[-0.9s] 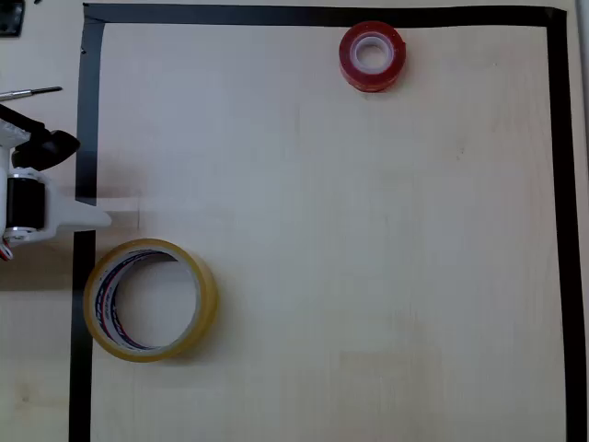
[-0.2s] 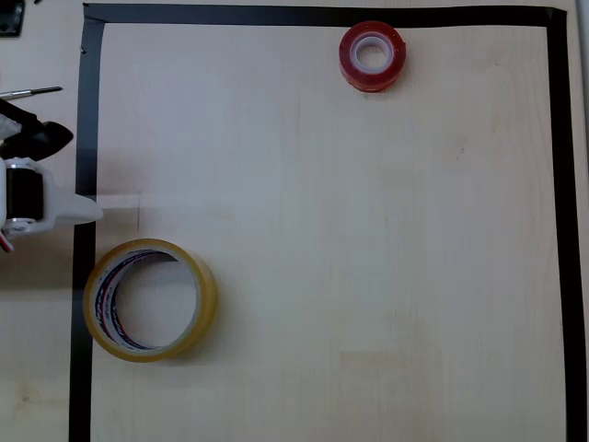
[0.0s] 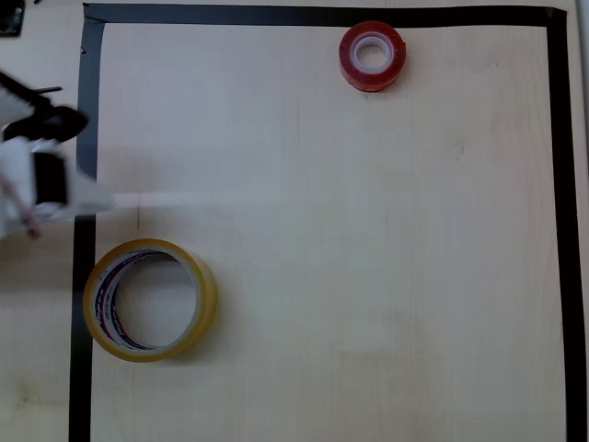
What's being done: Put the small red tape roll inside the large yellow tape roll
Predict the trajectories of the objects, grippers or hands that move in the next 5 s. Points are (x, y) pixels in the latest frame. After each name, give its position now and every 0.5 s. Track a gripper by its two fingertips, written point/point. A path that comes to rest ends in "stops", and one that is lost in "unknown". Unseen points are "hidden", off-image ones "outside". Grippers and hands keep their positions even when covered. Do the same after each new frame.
small red tape roll: (372, 56) (372, 56) (372, 56) (372, 56) (372, 56) (363, 58) (354, 60) (316, 90) (290, 111) (286, 115) (286, 115)
gripper: (105, 208)/(105, 208) (214, 109)/(214, 109) (269, 81)/(269, 81) (323, 105)/(323, 105) (356, 58)/(356, 58) (379, 42)/(379, 42) (353, 56)/(353, 56) (313, 85)/(313, 85) (286, 119)/(286, 119) (271, 102)/(271, 102) (228, 69)/(232, 67)

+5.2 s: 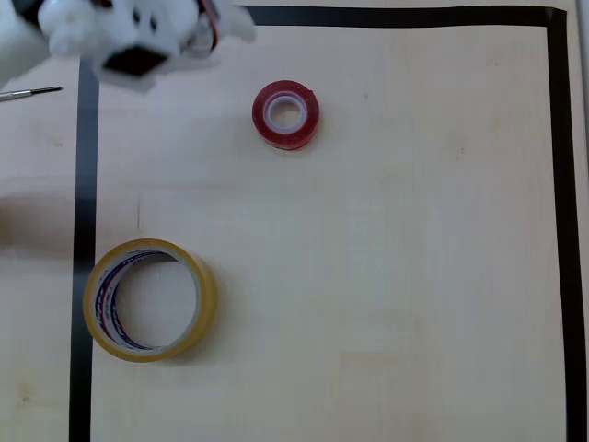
small red tape roll: (286, 115) (286, 115) (286, 115) (274, 147) (249, 188) (206, 244) (162, 299) (150, 301) (150, 292) (159, 293) (159, 293)
gripper: (219, 62)/(244, 44) (243, 128)/(278, 111) (242, 142)/(278, 127) (258, 169)/(269, 166) (235, 188)/(246, 184) (191, 304)/(205, 303) (129, 313)/(142, 314) (121, 302)/(134, 302) (113, 292)/(126, 292) (102, 289)/(136, 289) (75, 264)/(78, 264)

